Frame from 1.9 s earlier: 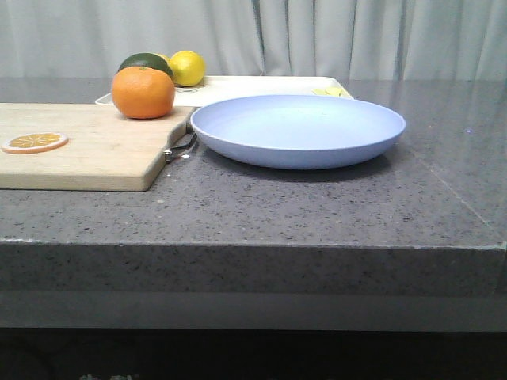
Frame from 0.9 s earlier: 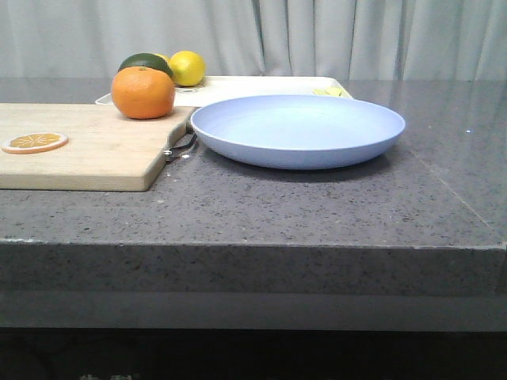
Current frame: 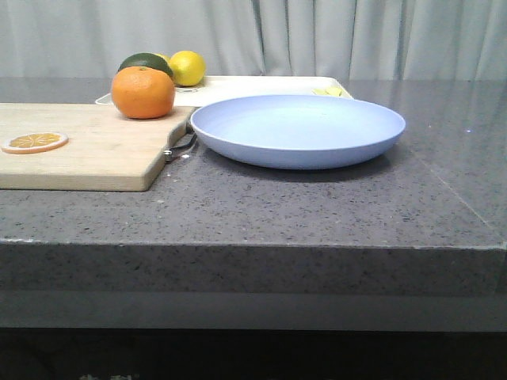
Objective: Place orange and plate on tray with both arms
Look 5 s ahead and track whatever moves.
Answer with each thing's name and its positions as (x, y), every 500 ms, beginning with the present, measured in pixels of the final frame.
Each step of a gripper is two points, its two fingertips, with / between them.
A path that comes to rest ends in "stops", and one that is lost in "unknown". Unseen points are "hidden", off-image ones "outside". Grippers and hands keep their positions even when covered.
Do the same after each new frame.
orange: (143, 93) (143, 93) (143, 93) (143, 93) (143, 93) (143, 93) (143, 93) (143, 93) (143, 93) (142, 92) (151, 72)
robot's left gripper: outside outside outside outside outside outside outside outside (126, 54)/(179, 53) (129, 73)/(181, 72) (139, 71)/(179, 69)

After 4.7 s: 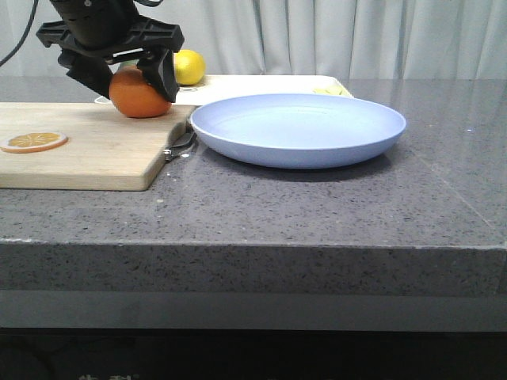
orange: (141, 92) (158, 58) (191, 42) (286, 100) (283, 101) (281, 109) stops
robot's left gripper: (135, 73)/(178, 72) (138, 54)/(177, 51) (199, 10)/(242, 4) (290, 72)/(336, 71) (285, 74)/(335, 74) (282, 67)/(336, 66) (283, 26)/(322, 25) (275, 37)/(275, 37) outside outside outside

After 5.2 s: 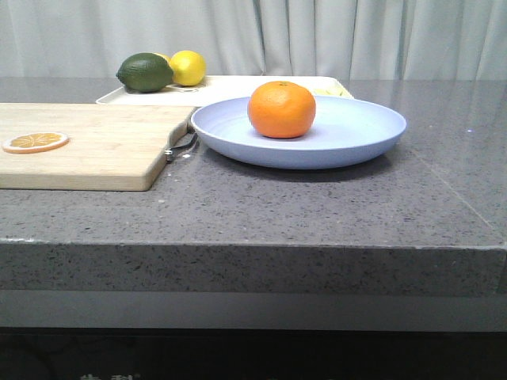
orange: (281, 109) (281, 109) (281, 109) (281, 109) (271, 110) (239, 90) (210, 49) (205, 41) (214, 59) (212, 71) (206, 72)
light blue plate: (298, 131) (298, 131) (298, 131) (298, 131) (289, 131) (262, 109) (229, 67) (222, 59) (231, 74) (236, 85) (236, 87)
robot's right gripper: outside outside (467, 31)/outside (357, 116)/(411, 125) (374, 121)/(379, 122) (358, 106)/(362, 107) (311, 50)/(315, 53) (285, 61)/(288, 63) (305, 74)/(307, 76) (298, 63)/(309, 72) (321, 5)/(331, 13)

